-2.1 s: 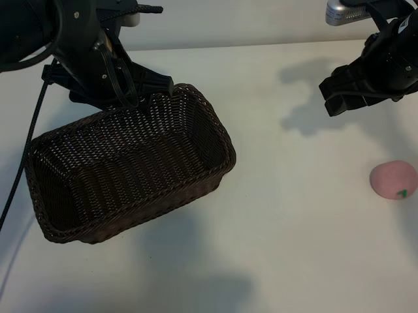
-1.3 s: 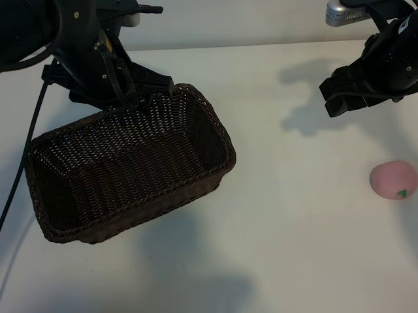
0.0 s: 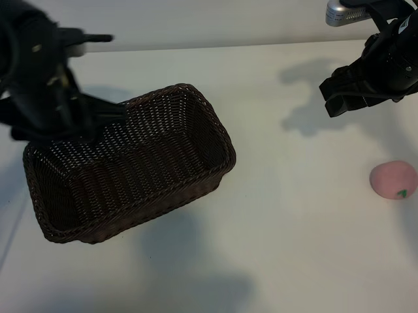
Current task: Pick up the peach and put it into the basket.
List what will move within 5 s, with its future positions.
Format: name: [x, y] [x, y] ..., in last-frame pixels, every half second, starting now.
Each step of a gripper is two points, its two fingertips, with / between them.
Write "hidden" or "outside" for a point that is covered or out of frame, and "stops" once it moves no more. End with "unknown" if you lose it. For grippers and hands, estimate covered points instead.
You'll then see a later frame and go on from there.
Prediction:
dark brown wicker basket: [130, 163] [130, 163] [130, 163] [130, 163] [130, 163] [132, 165] [134, 167] [139, 168] [156, 167] [171, 166] [166, 138]
robot's left gripper: [49, 141]/[91, 141] [10, 185]/[51, 173] [13, 210]/[51, 195] [21, 204]/[56, 190] [45, 212]/[78, 199] [50, 210]/[76, 200] [52, 208]/[74, 200] [47, 195]/[69, 186] [76, 184]/[93, 176] [96, 176]/[112, 167] [89, 159]/[102, 150]

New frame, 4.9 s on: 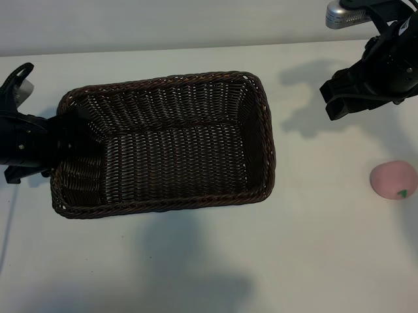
dark brown wicker basket: [164, 145] [171, 116] [188, 100] [206, 104] [207, 113] [209, 121] [210, 127] [211, 130] stops
robot's left gripper: [89, 160]/[102, 150] [90, 125]/[103, 115] [128, 112]/[141, 103] [146, 119]/[158, 110] [148, 131]/[161, 123] [147, 136]/[160, 127] [147, 138]/[164, 126] [125, 120]/[151, 106] [84, 112]/[115, 104] [22, 93]/[60, 93] outside

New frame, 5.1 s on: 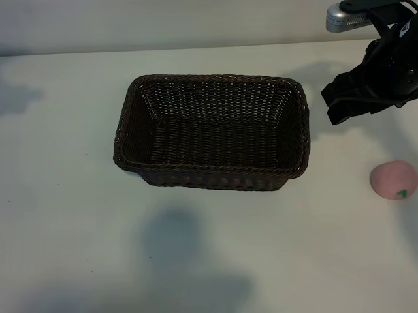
robot's right gripper: [331, 118]/[364, 109] [332, 118]/[364, 109] [332, 118]/[365, 109] [332, 118]/[365, 109] [332, 118]/[365, 109] [332, 117]/[365, 108] [332, 117]/[365, 108] [340, 115]/[372, 106] [382, 115]/outside [401, 159]/outside [391, 172]/outside

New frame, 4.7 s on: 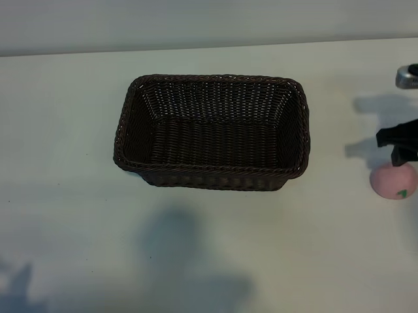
pink peach: [394, 180] [394, 180] [396, 182] [395, 181] [400, 138] [389, 99] [298, 111] [275, 124] [253, 137] [254, 141] [254, 144]
robot's right gripper: [397, 164]/outside [388, 174]/outside [382, 183]/[414, 185] [396, 185]/[398, 186] [407, 137]/[410, 137] [395, 96]/[397, 96] [292, 104]/[295, 104] [253, 114]/[256, 113] [245, 135]/[248, 134] [227, 140]/[253, 131] [225, 117]/[253, 107]

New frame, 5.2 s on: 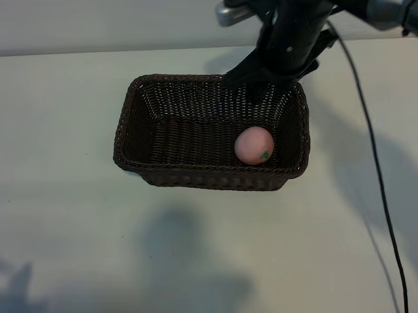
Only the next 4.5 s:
robot's right gripper: [246, 101]/[274, 89] [338, 69]/[369, 62] [417, 41]/outside outside outside outside outside outside outside outside

